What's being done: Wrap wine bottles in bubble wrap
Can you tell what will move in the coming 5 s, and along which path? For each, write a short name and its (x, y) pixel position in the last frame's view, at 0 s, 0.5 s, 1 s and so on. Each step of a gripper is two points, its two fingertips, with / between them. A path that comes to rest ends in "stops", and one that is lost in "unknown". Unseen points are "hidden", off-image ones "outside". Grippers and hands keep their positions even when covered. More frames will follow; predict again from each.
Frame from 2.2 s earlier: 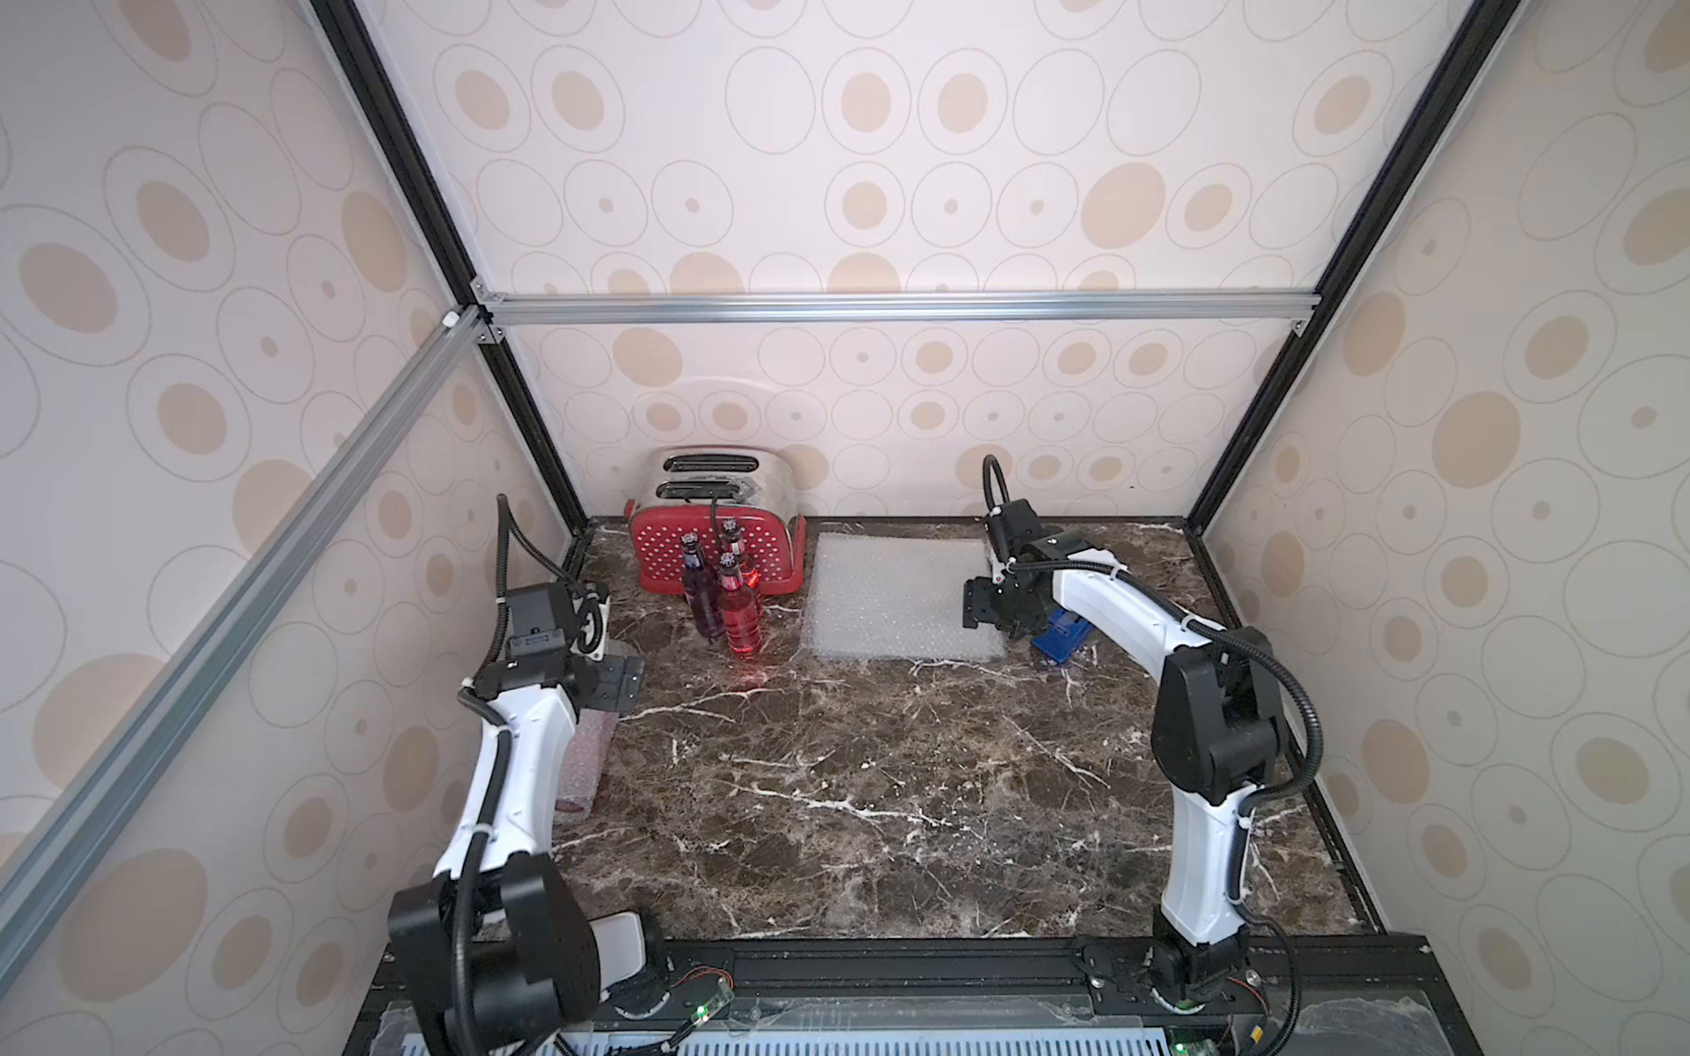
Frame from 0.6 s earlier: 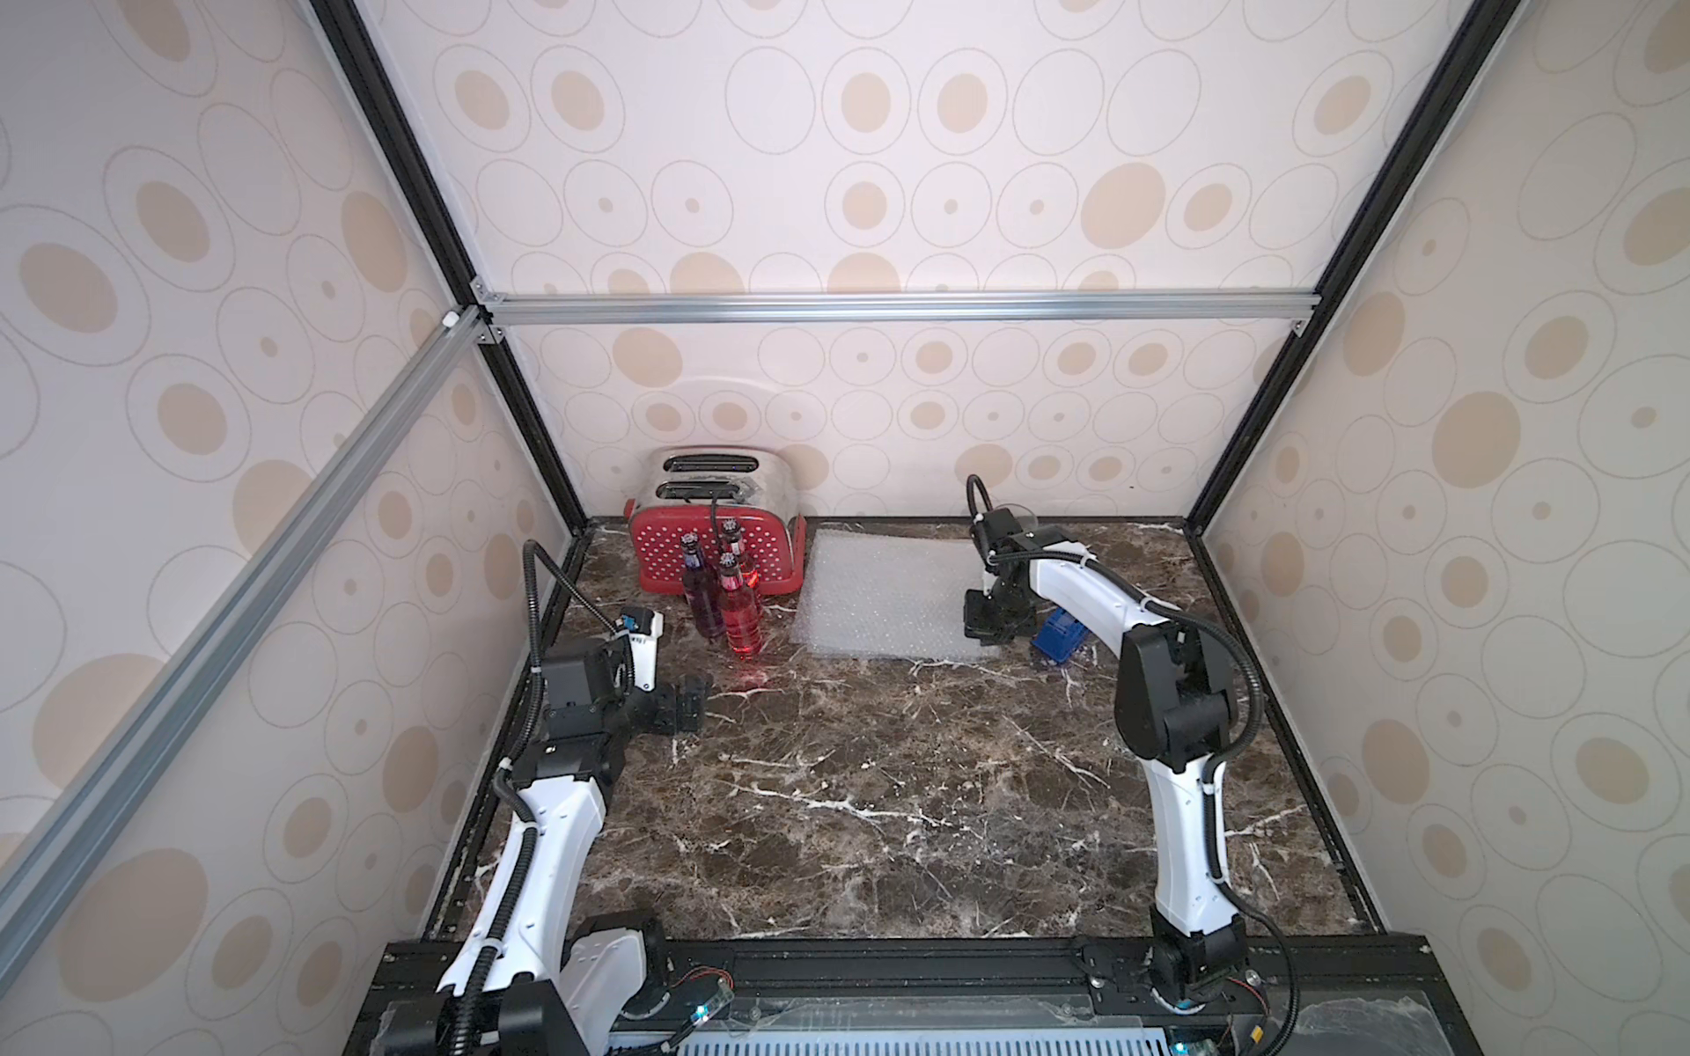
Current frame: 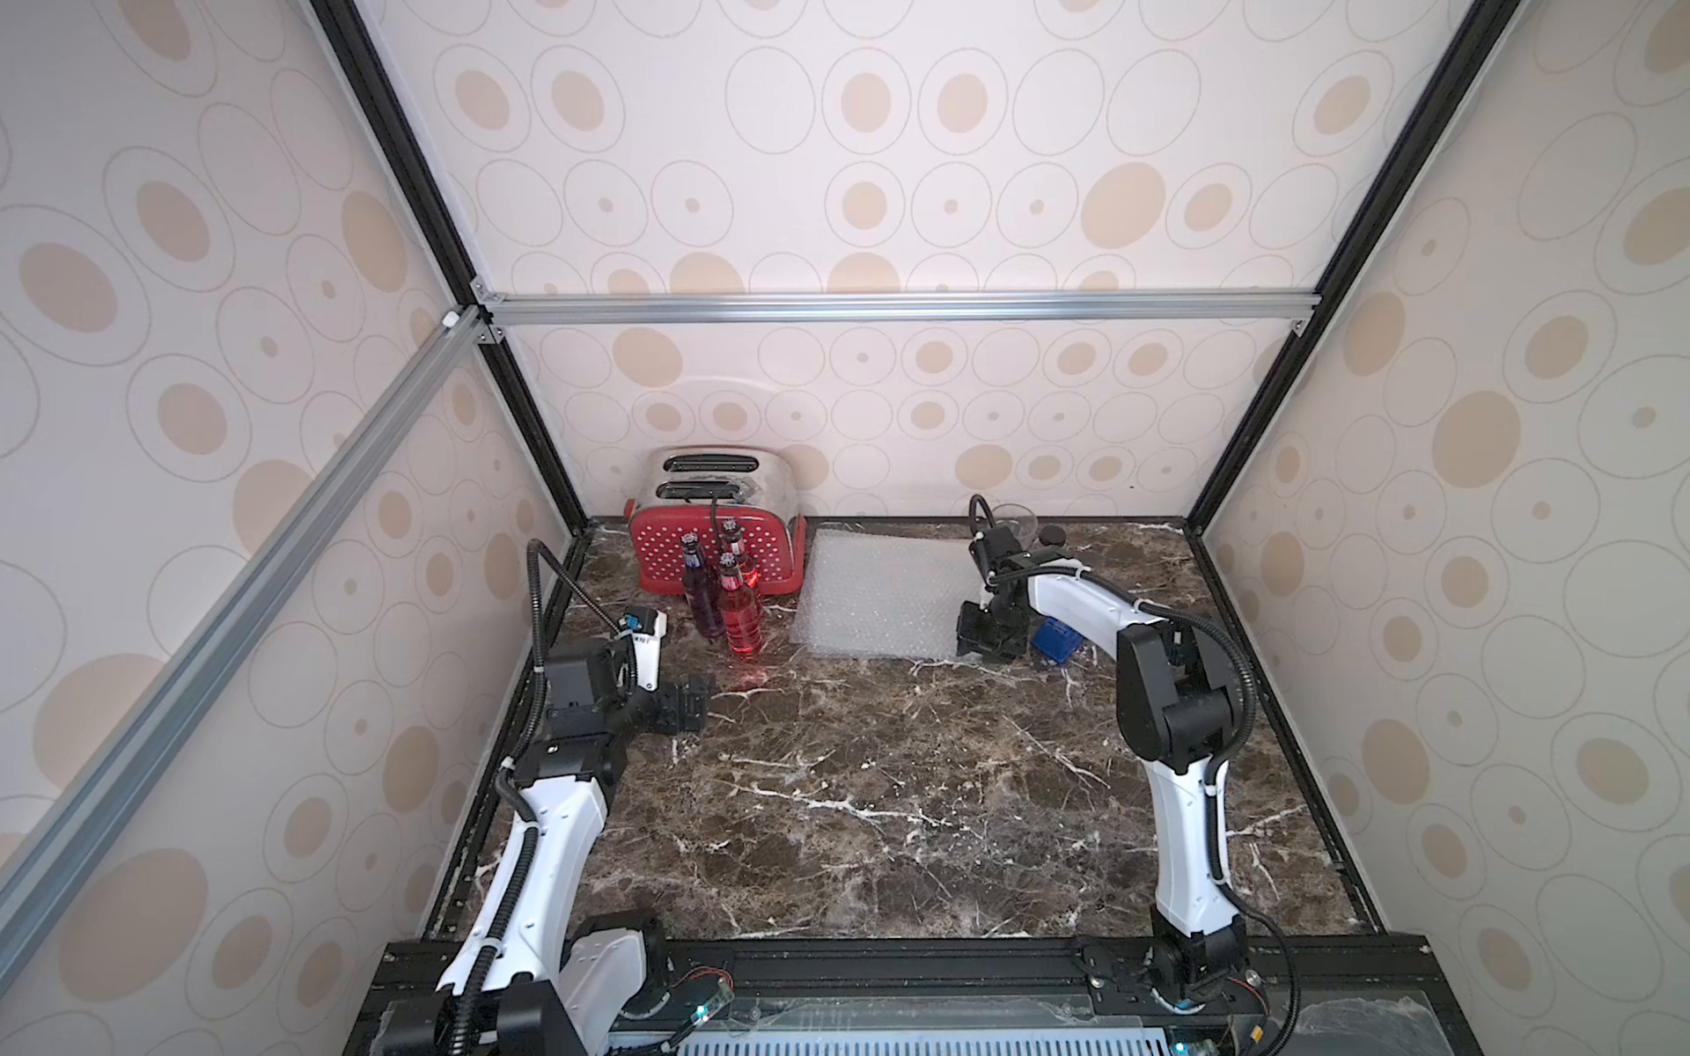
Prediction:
clear bubble wrap sheet: (895, 594) (898, 594) (915, 634) (937, 715) (928, 720) (918, 725) (921, 730) stops
robot's left gripper: (652, 673)/(715, 678) (653, 674)/(716, 678) (654, 674)/(716, 679) (654, 674)/(717, 679) (657, 674)/(719, 680) (659, 674)/(720, 680) (659, 661)/(722, 669) (676, 617)/(737, 630) (703, 584)/(738, 590) (718, 575)/(746, 581) (737, 571)/(749, 576)
robot's right gripper: (959, 652)/(981, 659) (969, 659)/(969, 659) (992, 707)/(992, 707) (1027, 754)/(1051, 759) (921, 728)/(942, 730) (905, 743)/(925, 745) (910, 751)/(937, 753) (922, 732)/(954, 736) (948, 719)/(998, 724) (969, 711)/(1019, 717) (965, 714)/(1014, 718)

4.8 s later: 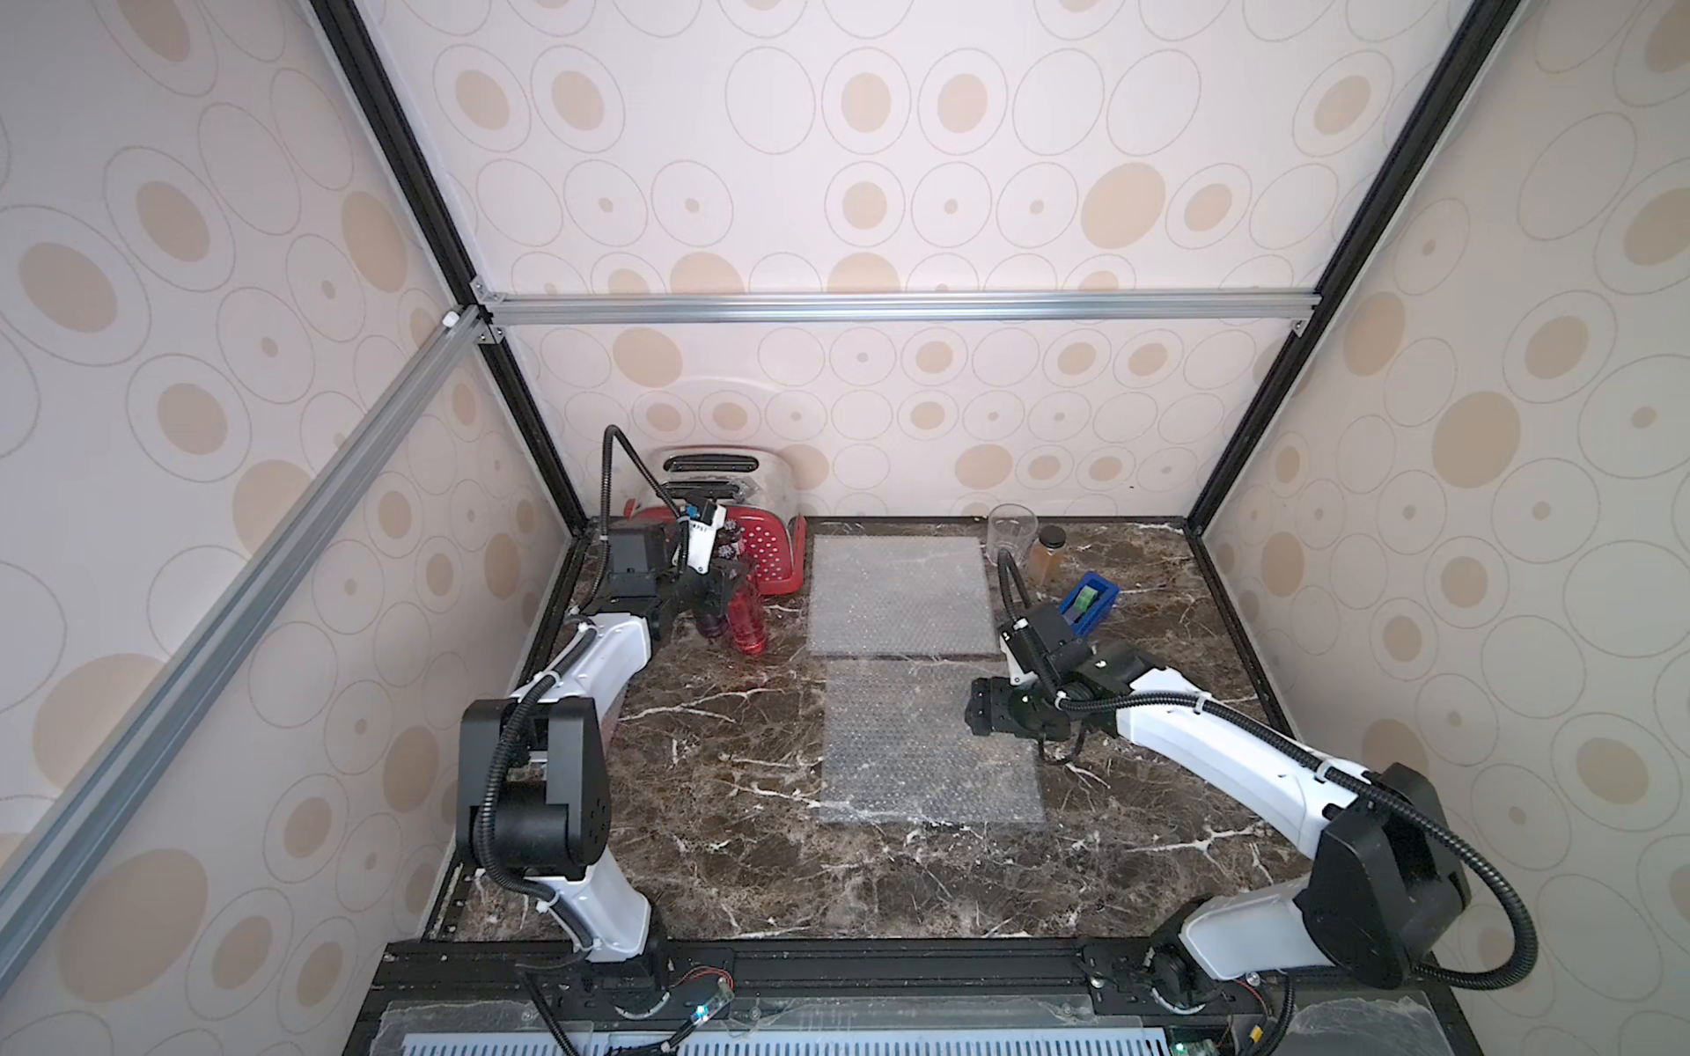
red wine bottle: (742, 612) (760, 636) (795, 658) (830, 680) (888, 711) (932, 730) stops
robot's left gripper: (731, 565)/(744, 569) (744, 590)/(756, 595) (793, 611)/(803, 614) (814, 608)/(822, 610) (796, 613)/(831, 617) (788, 693)/(823, 681) (817, 735)/(845, 725) (842, 735)/(855, 730) (857, 735)/(866, 732) (853, 720)/(876, 714) (894, 716)/(927, 712)
robot's right gripper: (969, 715)/(1018, 720) (931, 715)/(977, 711) (829, 710)/(867, 683) (813, 697)/(835, 676) (860, 733)/(887, 721) (911, 745)/(946, 745) (910, 749)/(944, 750) (906, 754)/(940, 755) (901, 746)/(941, 748) (943, 714)/(986, 722) (1018, 765)/(1052, 781)

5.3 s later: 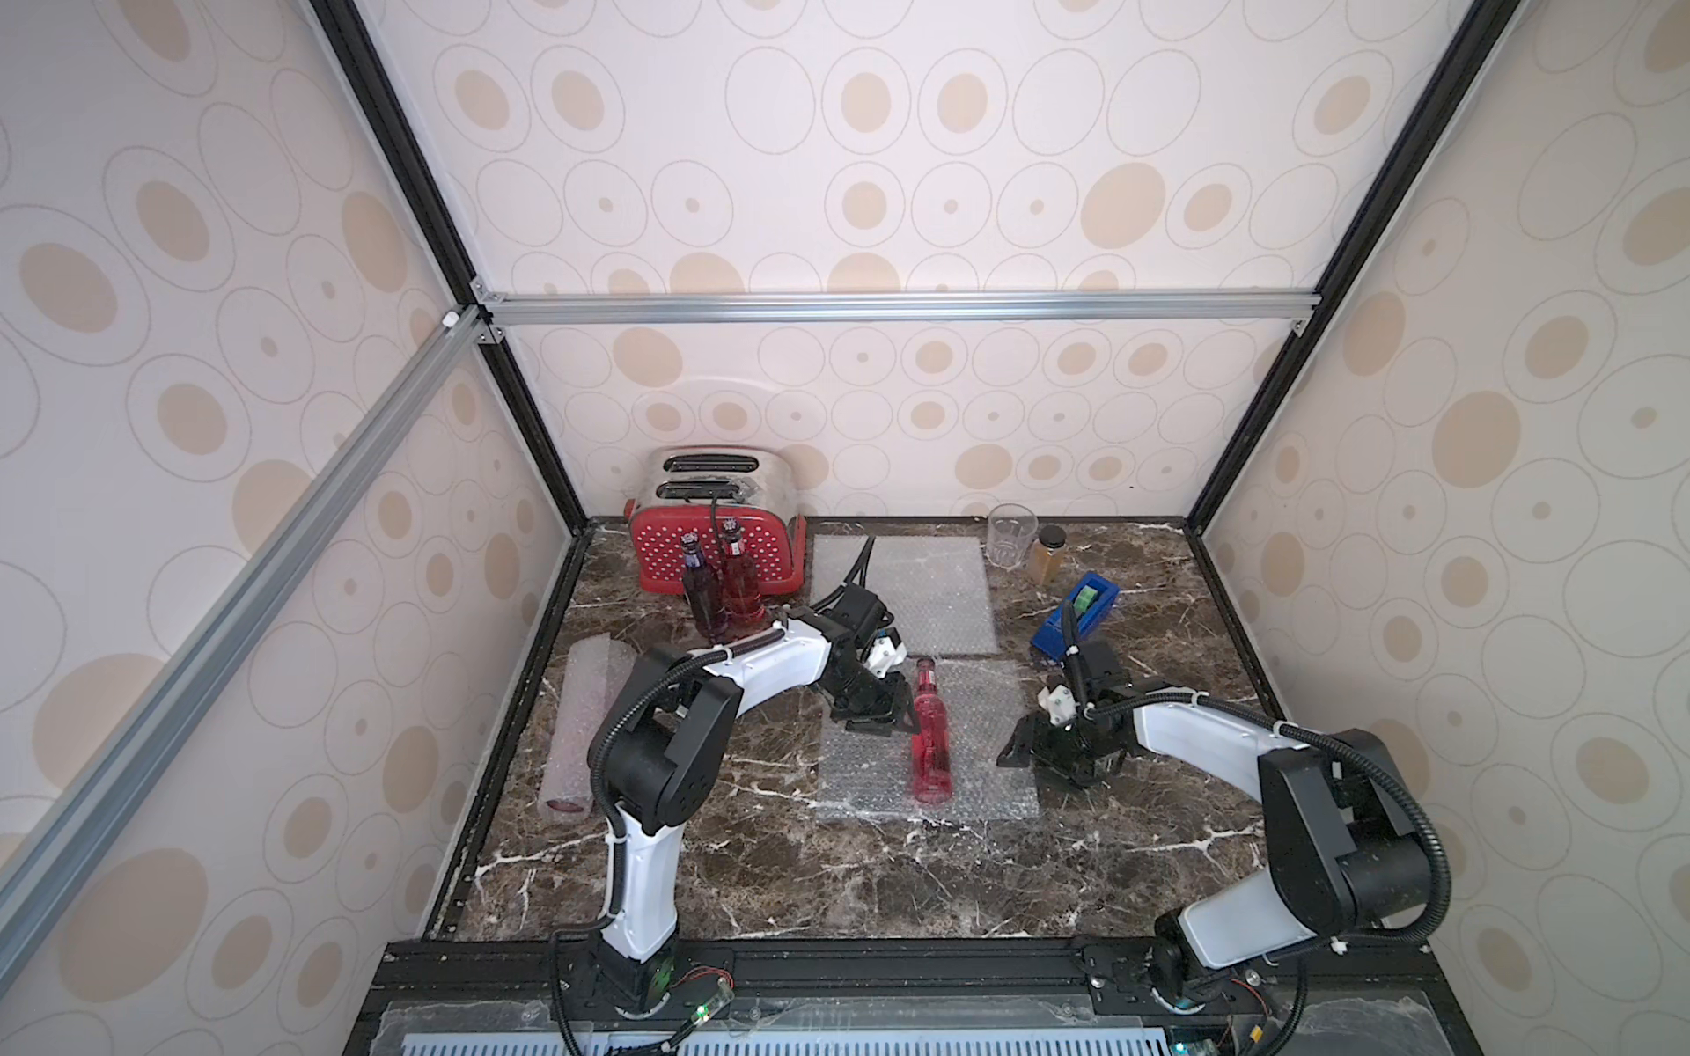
clear bubble wrap sheet: (924, 739) (920, 738) (908, 737) (897, 737) stops
robot's right gripper: (1000, 761)/(1029, 778) (976, 733)/(995, 750) (974, 730)/(978, 734) (941, 739)/(942, 739) (917, 735)/(920, 737) (915, 732)/(934, 742) (930, 736)/(964, 748) (905, 767)/(947, 775) (900, 769)/(938, 776) (898, 771)/(936, 776) (905, 752)/(943, 760)

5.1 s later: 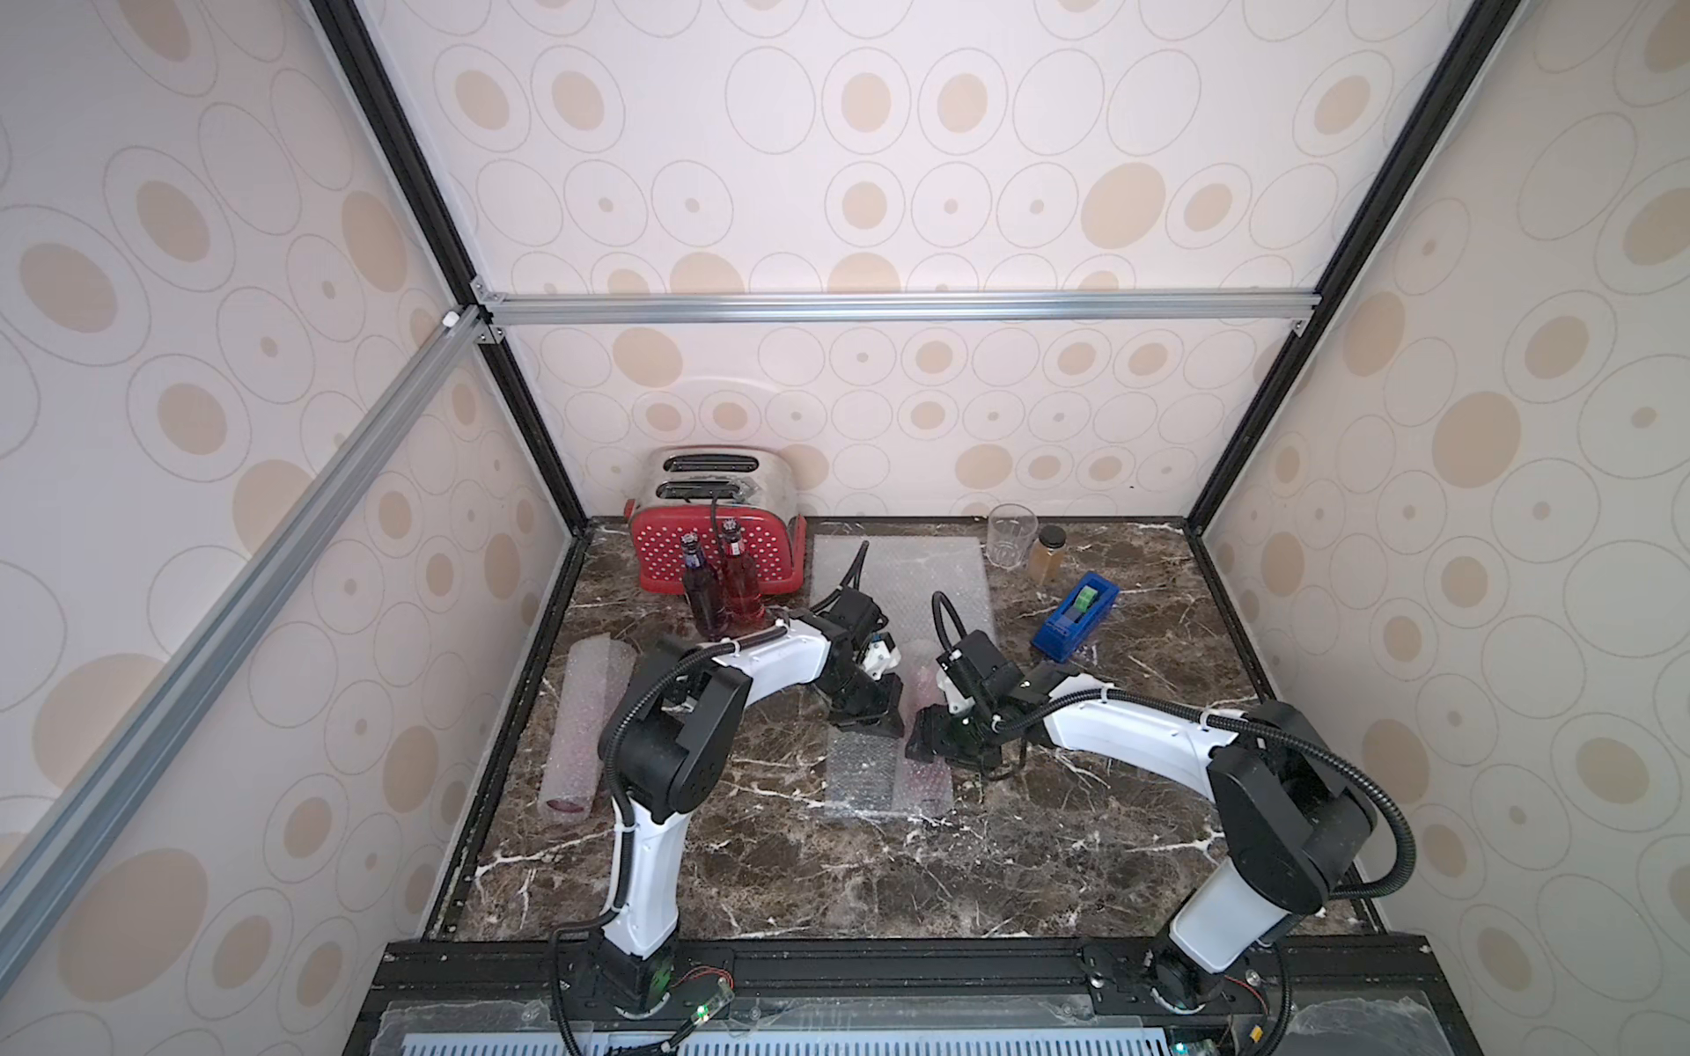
robot's left gripper: (903, 733)/(905, 733) (905, 740)/(905, 740) (888, 739)/(894, 738) (816, 711)/(841, 703) (830, 728)/(843, 722) (847, 724)/(847, 724) (910, 708)/(910, 708) (917, 713)/(917, 712) stops

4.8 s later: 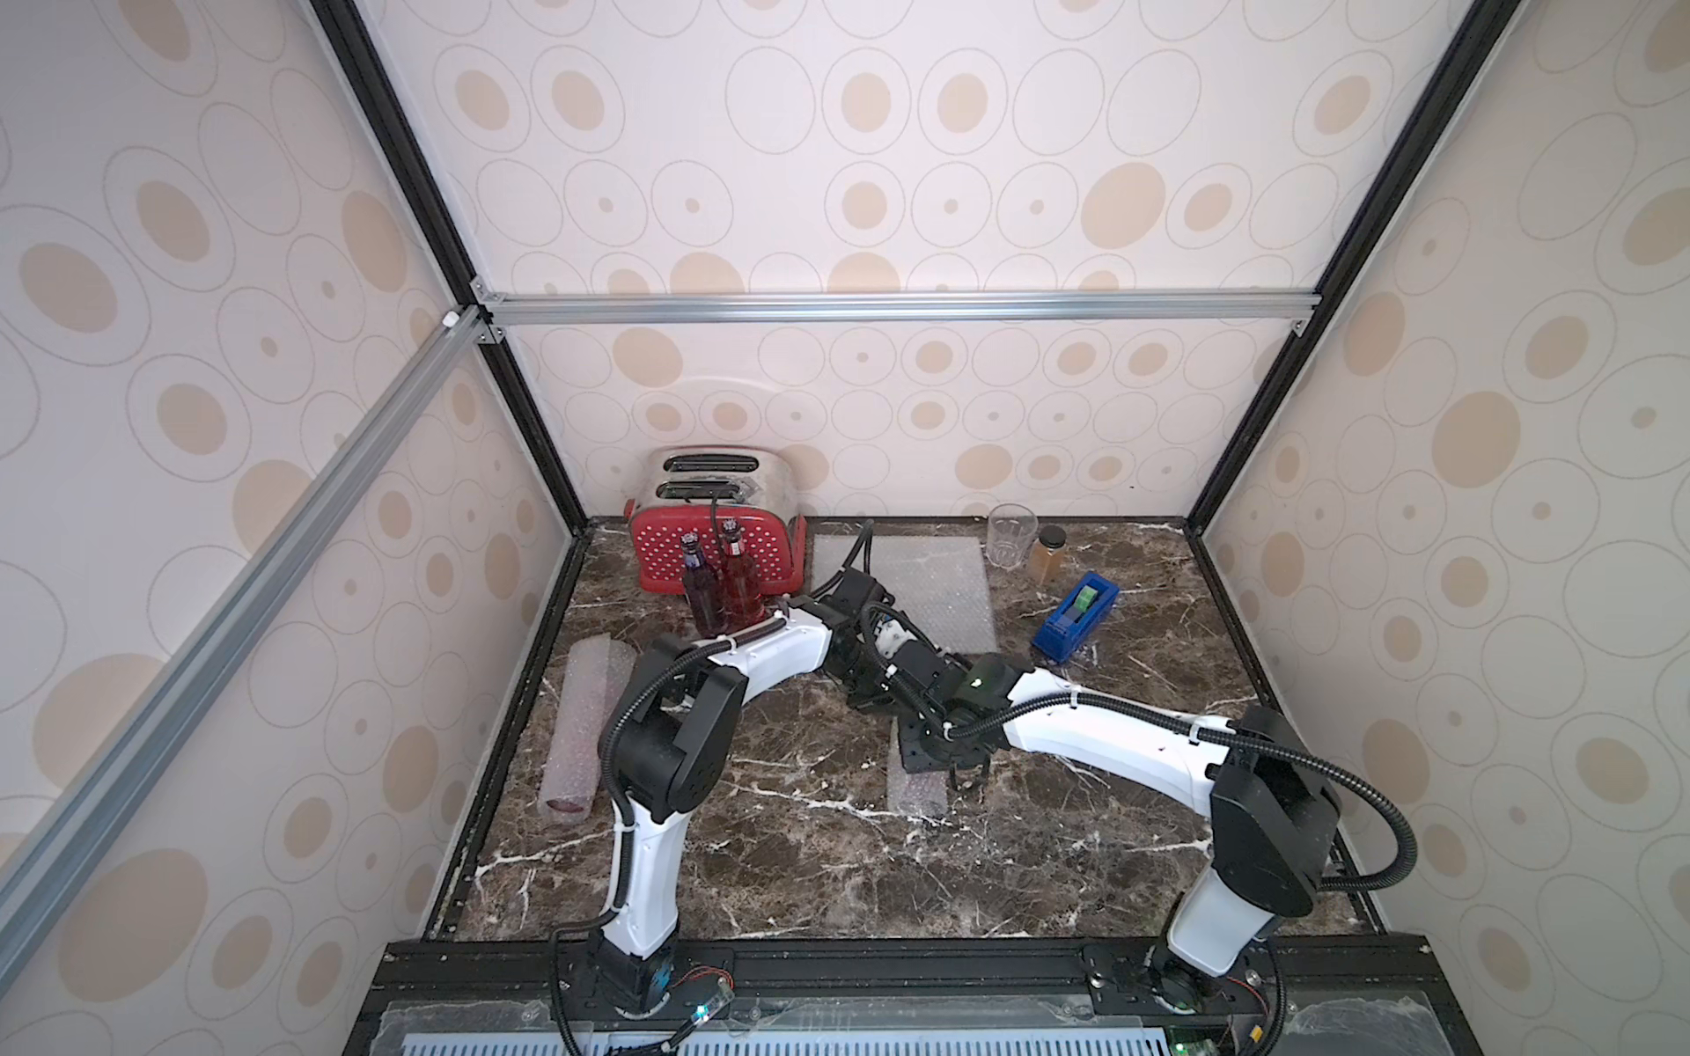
robot's left gripper: (923, 713)/(927, 712) (926, 714)/(930, 713) (928, 715)/(932, 714) (928, 715)/(934, 713) (928, 715)/(935, 712) (928, 715)/(936, 712) (928, 714)/(939, 711) (925, 714)/(940, 710) (903, 710)/(925, 703) (872, 708)/(882, 704) (884, 707)/(884, 707)
robot's right gripper: (910, 754)/(939, 753) (886, 745)/(928, 743) (936, 750)/(953, 750) (933, 742)/(955, 742) (940, 741)/(940, 741) (939, 728)/(955, 729) (938, 738)/(938, 738) (933, 742)/(934, 742) (920, 740)/(921, 740) stops

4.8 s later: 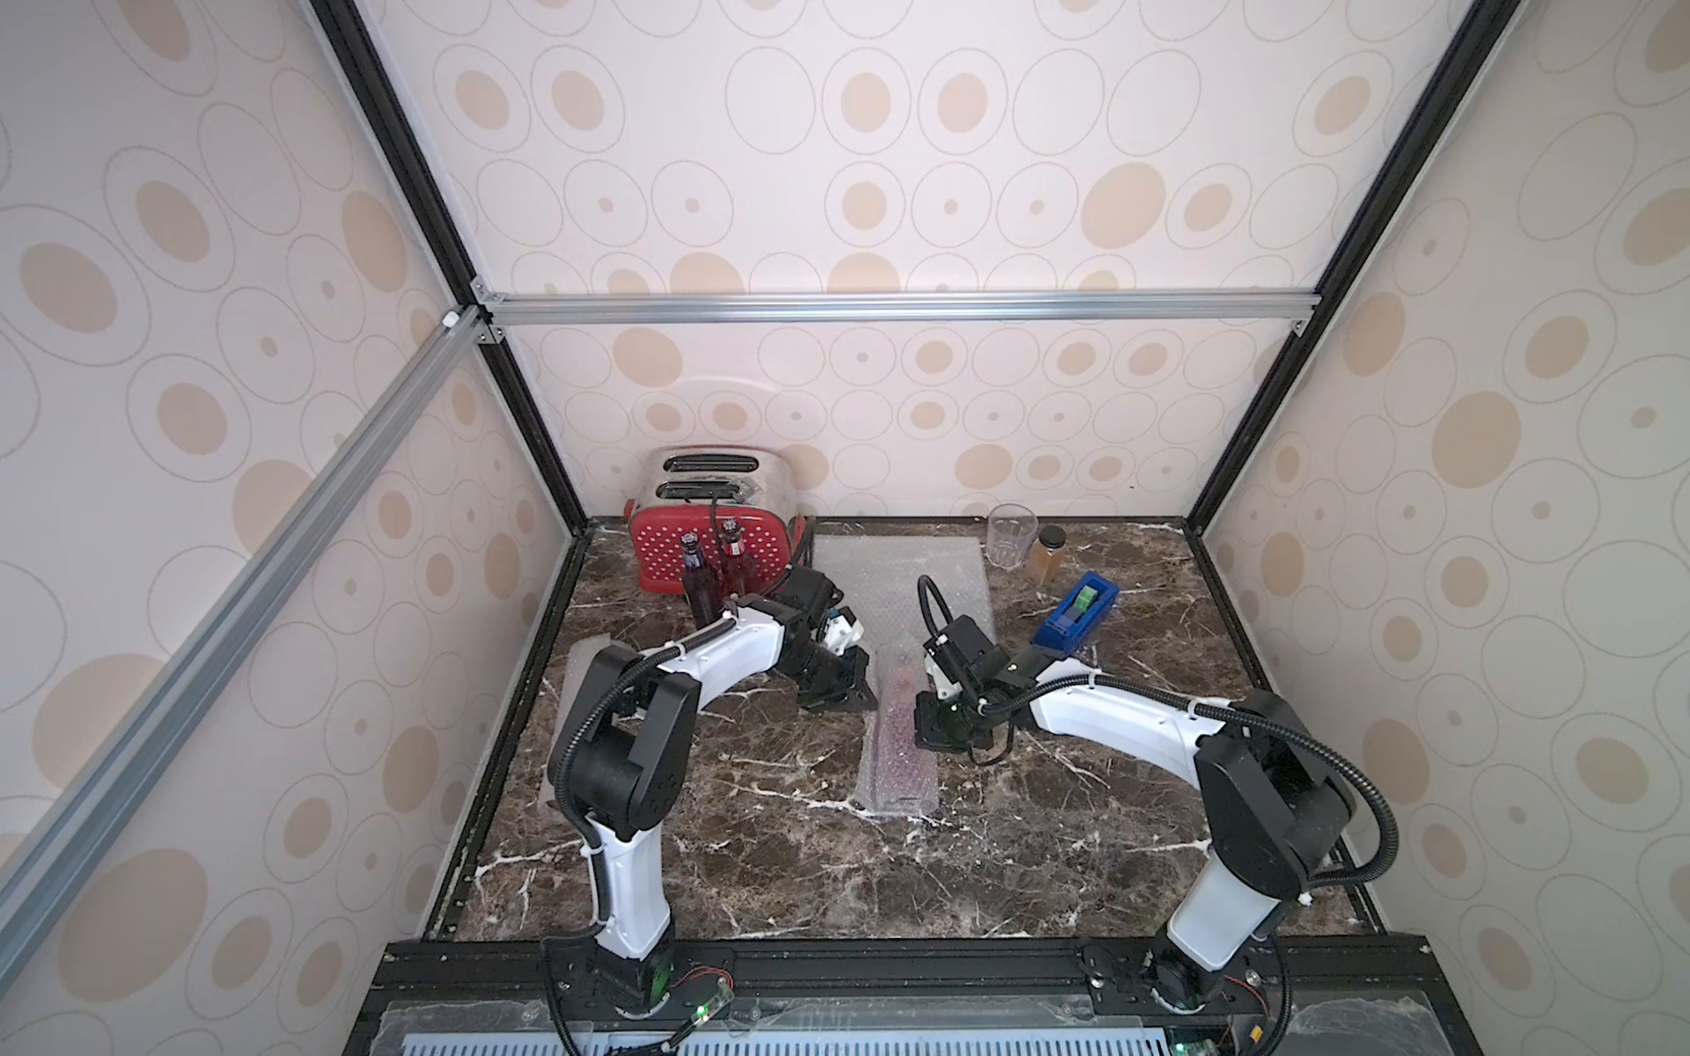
robot's left gripper: (877, 705)/(877, 705) (921, 718)/(921, 718) (910, 712)/(910, 712) (869, 700)/(869, 700) (864, 699)/(864, 699) (851, 698)/(851, 698) (858, 697)/(858, 697) (882, 697)/(882, 697) (917, 713)/(917, 713) stops
robot's right gripper: (919, 741)/(919, 741) (923, 748)/(924, 748) (920, 740)/(942, 742) (912, 745)/(944, 751) (882, 728)/(916, 736) (876, 740)/(912, 743) (892, 748)/(925, 747) stops

